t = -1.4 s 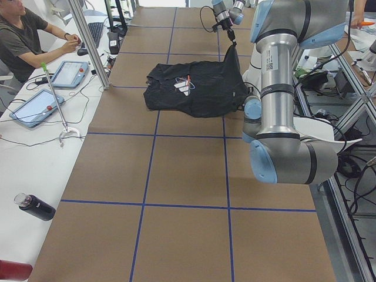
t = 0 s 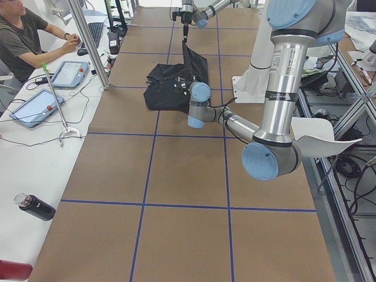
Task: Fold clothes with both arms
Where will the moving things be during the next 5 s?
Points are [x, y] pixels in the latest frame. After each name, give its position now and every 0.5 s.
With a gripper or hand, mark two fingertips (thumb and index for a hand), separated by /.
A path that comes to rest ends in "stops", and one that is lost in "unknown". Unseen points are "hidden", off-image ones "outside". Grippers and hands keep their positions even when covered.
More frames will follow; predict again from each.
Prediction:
robot's left gripper: [193, 86]/[193, 86] [181, 89]/[181, 89] [180, 87]/[180, 87] [188, 85]/[188, 85] [196, 85]/[196, 85] [204, 84]/[204, 84] [208, 82]/[208, 82] [205, 84]/[205, 84] [194, 87]/[194, 87] [182, 90]/[182, 90] [177, 95]/[177, 95]
robot's right gripper: [187, 42]/[187, 42] [173, 41]/[173, 41] [170, 40]/[170, 40] [180, 38]/[181, 38] [194, 32]/[194, 32] [198, 29]/[198, 30] [200, 28]/[200, 28] [197, 29]/[197, 29] [191, 34]/[191, 34] [182, 40]/[182, 40] [173, 45]/[173, 45]

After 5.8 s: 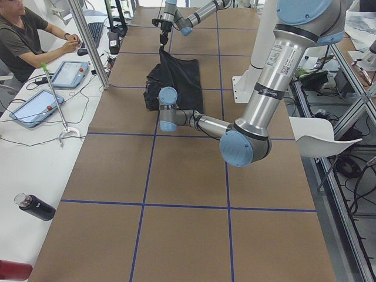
robot's left gripper: [163, 100]/[163, 100] [157, 104]/[157, 104] [155, 108]/[155, 108] [154, 114]/[154, 114] [153, 114]/[153, 114] [153, 109]/[153, 109] [153, 108]/[153, 108] [152, 112]/[149, 99] [153, 105]/[149, 90] [153, 102]/[150, 87] [154, 101]/[150, 86]
robot's right gripper: [163, 50]/[164, 50] [159, 54]/[159, 54] [158, 54]/[158, 54] [157, 54]/[157, 54] [157, 54]/[157, 54] [157, 54]/[157, 54] [156, 55]/[158, 55] [156, 52]/[161, 53] [171, 54]/[175, 54] [186, 58]/[189, 58] [191, 59]/[194, 59]

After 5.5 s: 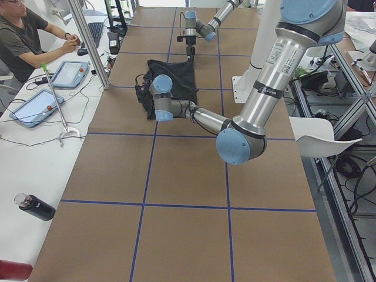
black T-shirt: [170, 89] [174, 88] [178, 88] [184, 87] [191, 87] [197, 86] stops
robot's left gripper: [154, 103]/[151, 88] [154, 103]/[151, 88] [156, 103]/[152, 88] [158, 104]/[155, 89] [160, 104]/[157, 89] [174, 107]/[170, 92] [191, 114]/[187, 100] [194, 119]/[189, 105] stops
robot's right gripper: [192, 61]/[195, 60] [194, 63]/[194, 63] [203, 61]/[203, 61] [229, 61]/[229, 61] [236, 60]/[236, 60] [212, 53]/[215, 55] [199, 49]/[202, 51] stops

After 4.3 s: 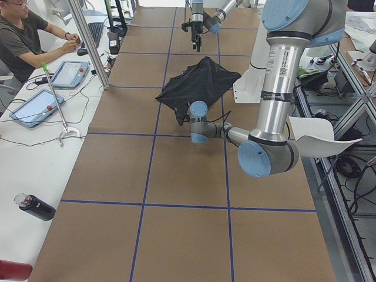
black T-shirt: [199, 86] [199, 86] [199, 86] [197, 87] [195, 89] [193, 90] [185, 90] [178, 91] [174, 91] stops
hand on the left: [73, 41]/[78, 42] [73, 41]/[77, 43] [72, 42]/[77, 43] [71, 42]/[76, 44] [70, 44]/[74, 45] [69, 45]/[73, 46] [69, 45]/[74, 46] [70, 45]/[74, 46] [63, 43]/[68, 45] [49, 41]/[54, 43] [38, 34]/[43, 35]
hand on the right: [75, 37]/[80, 41] [73, 37]/[78, 41] [72, 38]/[76, 41] [70, 39]/[75, 41] [70, 41]/[74, 42] [69, 42]/[73, 43] [69, 42]/[74, 43] [70, 42]/[74, 43] [62, 41]/[67, 42] [46, 38]/[52, 39] [44, 40]/[50, 41]
robot's left gripper: [193, 121]/[189, 108] [194, 120]/[190, 108] [194, 120]/[190, 108] [194, 117]/[191, 109] [190, 113]/[190, 113] [168, 107]/[168, 107] [146, 97]/[146, 97] [136, 93]/[136, 93] [133, 93]/[130, 84] [134, 94]/[130, 80] [144, 94]/[140, 79]
robot's right gripper: [196, 49]/[200, 51] [196, 49]/[200, 51] [196, 48]/[200, 51] [196, 49]/[200, 51] [196, 49]/[199, 51] [195, 49]/[199, 51] [192, 48]/[196, 50] [191, 47]/[195, 50] [190, 47]/[194, 50] [189, 54]/[189, 54] [187, 64]/[186, 61]

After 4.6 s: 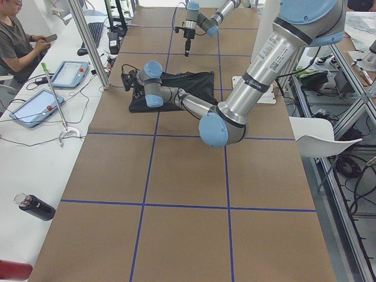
hand on the left: [45, 40]/[51, 43] [36, 33]/[40, 32] [27, 25]/[29, 22] [19, 19]/[20, 12] stops
hand on the right: [42, 38]/[48, 39] [45, 40]/[51, 41] [48, 43]/[53, 44] [51, 46]/[55, 46] stops
robot's left gripper: [136, 94]/[132, 80] [145, 94]/[141, 79] [148, 94]/[144, 79] [149, 95]/[145, 80] [149, 96]/[145, 81] stops
robot's right gripper: [188, 56]/[188, 55] [188, 66]/[186, 63] [190, 72]/[187, 67] [190, 75]/[188, 72] [189, 76]/[187, 74] [188, 76]/[187, 74] [185, 73]/[184, 71] [183, 72]/[181, 68] [182, 73]/[179, 68] [188, 75]/[185, 72] [194, 79]/[191, 75]

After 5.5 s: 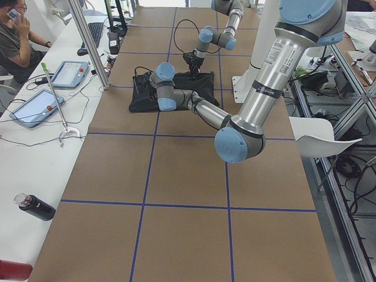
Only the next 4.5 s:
hand on the left: [17, 21]/[18, 14] [12, 21]/[13, 14] [8, 21]/[8, 14] [3, 21]/[3, 14] [4, 25]/[4, 18] [5, 29]/[5, 23] [4, 32]/[4, 26] [2, 35]/[3, 29] stops
hand on the right: [51, 45]/[56, 46] [61, 44]/[66, 45] [70, 44]/[76, 43] [63, 43]/[68, 43] stops
robot's right gripper: [195, 79]/[192, 76] [194, 79]/[192, 76] [193, 78]/[191, 76] [191, 76]/[190, 75] [189, 74]/[187, 72] [187, 72]/[186, 70] [186, 72]/[183, 67] [182, 77]/[179, 72] [179, 78]/[177, 74] [179, 78]/[178, 75]

